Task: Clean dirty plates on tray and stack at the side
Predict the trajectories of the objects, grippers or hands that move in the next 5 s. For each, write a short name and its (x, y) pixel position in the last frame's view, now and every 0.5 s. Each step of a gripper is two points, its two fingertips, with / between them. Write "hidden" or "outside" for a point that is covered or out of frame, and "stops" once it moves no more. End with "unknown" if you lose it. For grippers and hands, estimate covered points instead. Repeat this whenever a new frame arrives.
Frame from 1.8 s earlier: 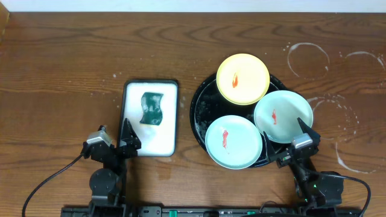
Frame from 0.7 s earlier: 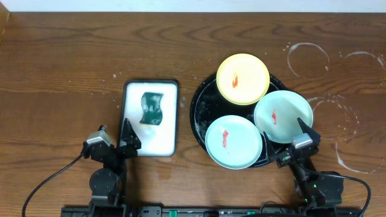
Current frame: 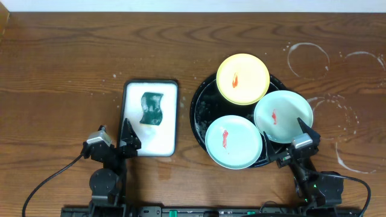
robot's left gripper: (103, 127)/(125, 119) (108, 121)/(130, 116) (100, 102)/(125, 96) (117, 104)/(141, 96) (126, 109)/(149, 104) (142, 107)/(157, 105) (153, 109)/(154, 109) (139, 106)/(157, 105) (149, 119)/(156, 118) (141, 118)/(160, 116) (140, 106)/(160, 104)
robot's right gripper: (265, 132)/(297, 120) (265, 130)/(298, 116) (272, 120)/(308, 103) (259, 104)/(288, 92) (252, 106)/(273, 101) (246, 110)/(267, 103) stops

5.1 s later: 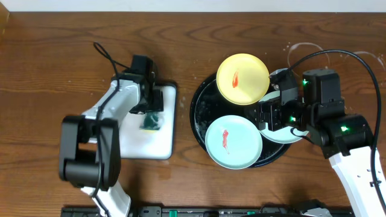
green and yellow sponge: (151, 116) (151, 118) (150, 118) (149, 120) (148, 121) (148, 122) (147, 122) (145, 113) (144, 111) stops
yellow plate: (243, 79) (243, 79) (243, 79) (243, 79) (243, 79) (243, 79) (243, 79) (243, 79) (243, 79) (240, 84) (236, 90)
robot's left gripper: (143, 108)/(159, 106) (144, 110)/(156, 109) (140, 117)/(160, 115) (151, 126)/(153, 126) (139, 114)/(156, 113) (142, 118)/(155, 117) (148, 119)/(149, 119) (144, 102)/(146, 102) stops
robot's right gripper: (246, 109)/(267, 103) (246, 109)/(267, 103) (246, 109)/(268, 103) (246, 109)/(268, 103) (246, 109)/(269, 103) (247, 109)/(269, 102) (247, 109)/(270, 102) (251, 98)/(272, 95) (265, 79)/(281, 80) (266, 83)/(266, 83) (260, 96)/(260, 96)

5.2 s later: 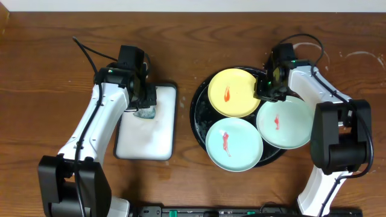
green and yellow sponge: (145, 108) (175, 103) (206, 98) (236, 92) (228, 93) (216, 92) (189, 91) (153, 93) (134, 98) stops
yellow plate: (234, 93) (234, 93) (234, 93) (235, 93) (235, 93) (233, 94) (231, 94) (234, 90) (242, 79) (245, 78) (248, 76)
robot's left gripper: (144, 101)/(146, 100) (159, 91)/(160, 90) (217, 76)/(218, 76) (237, 89)/(239, 88) (229, 90)/(231, 90) (212, 85)/(214, 85) (189, 77)/(191, 77) (138, 85)/(140, 84) (131, 90)/(133, 89) stops
robot's right gripper: (255, 94)/(261, 96) (259, 92)/(259, 92) (259, 93)/(259, 93) (259, 93)/(259, 93) (259, 95)/(259, 95) (257, 97)/(257, 97) (256, 98)/(256, 98) (262, 90)/(262, 90) (270, 71)/(270, 71) (264, 67)/(264, 67) (263, 67)/(263, 67)

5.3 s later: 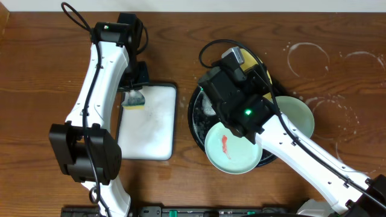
green and yellow sponge: (134, 98) (134, 98) (134, 98) (134, 98) (134, 98) (134, 98) (134, 98) (134, 98) (134, 98) (134, 99) (138, 105)
yellow plate: (250, 75) (250, 74) (263, 73) (286, 72) (325, 101) (345, 120) stops
mint green plate: (284, 122) (284, 122) (284, 122) (284, 122) (284, 122) (284, 122) (284, 122) (285, 121) (264, 92) (245, 95) (242, 97)
robot's left gripper: (130, 89)/(133, 89) (130, 89)/(133, 89) (130, 89)/(133, 89) (131, 90)/(133, 89) (131, 90)/(133, 89) (131, 90)/(133, 89) (131, 90)/(133, 89) (131, 90)/(133, 89) (131, 90)/(133, 89) (131, 90)/(133, 90) (140, 98)/(141, 98)
robot's right gripper: (264, 66)/(264, 66) (264, 65)/(264, 65) (264, 66)/(264, 66) (312, 76)/(312, 76) (384, 121)/(384, 121) (369, 126)/(376, 137) (314, 113)/(328, 121) (313, 128)/(316, 130) (299, 96)/(299, 96) (267, 102)/(267, 102) (267, 103)/(267, 103)

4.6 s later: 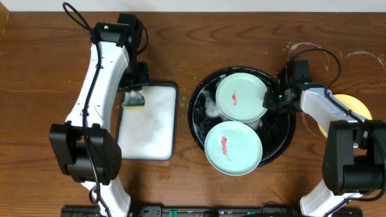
green and yellow sponge: (134, 99) (139, 107) (144, 115) (146, 104) (169, 96) (203, 93) (242, 96) (237, 100) (227, 99) (214, 95) (160, 92)
robot's left gripper: (131, 90)/(133, 90) (142, 102)/(143, 102) (147, 107)/(148, 107) (143, 95)/(144, 95) (148, 96)/(149, 95) (215, 78)/(216, 78) (248, 92)/(249, 92) (233, 93)/(235, 93) (221, 88)/(223, 88) (206, 81)/(207, 81) (155, 81)/(157, 81)

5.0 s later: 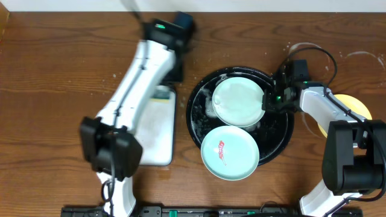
green and yellow sponge: (160, 92) (145, 107) stops
mint green plate: (238, 102) (244, 91) (256, 86) (256, 85) (255, 84) (254, 82) (252, 81) (254, 80) (256, 79) (291, 84) (327, 89)
robot's left gripper: (155, 81)/(157, 81) (142, 98)/(144, 97) (144, 101)/(146, 101) stops
robot's right gripper: (266, 105)/(266, 105) (272, 85)/(272, 85) (278, 77)/(278, 77) (268, 77)/(268, 77) (269, 75)/(269, 75) (267, 72)/(267, 72) (267, 72)/(267, 72) (269, 71)/(269, 71) (272, 70)/(272, 70) (291, 82)/(291, 82) (355, 98)/(355, 98)

